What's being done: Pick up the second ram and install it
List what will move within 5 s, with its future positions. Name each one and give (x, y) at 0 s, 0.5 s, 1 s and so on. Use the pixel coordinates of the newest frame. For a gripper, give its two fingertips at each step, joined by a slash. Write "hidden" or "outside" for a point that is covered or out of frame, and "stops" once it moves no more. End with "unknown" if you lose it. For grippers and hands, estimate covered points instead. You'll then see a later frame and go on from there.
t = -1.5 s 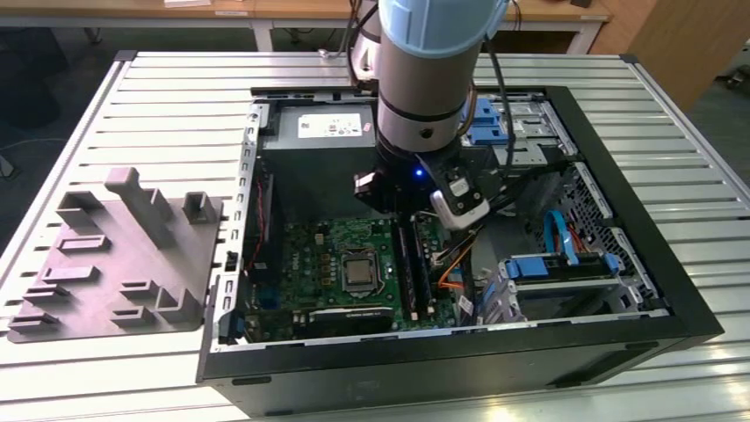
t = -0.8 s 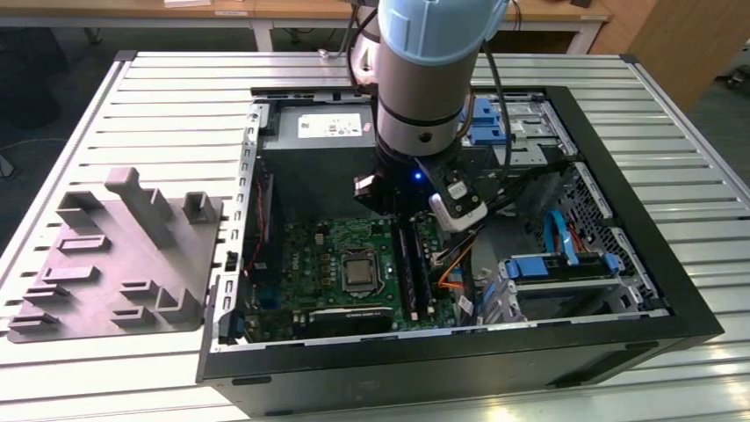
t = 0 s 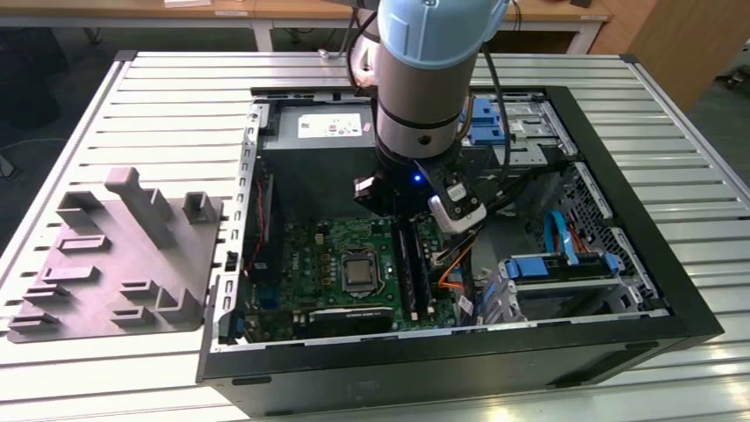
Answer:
gripper: (405, 229)/(405, 229) (405, 230)/(405, 230) (405, 231)/(405, 231) (405, 231)/(405, 231) (405, 228)/(405, 228) (406, 226)/(406, 226) (406, 230)/(406, 230) (408, 237)/(407, 237) (409, 248)/(409, 248) (411, 259)/(411, 259) (413, 269)/(413, 269)

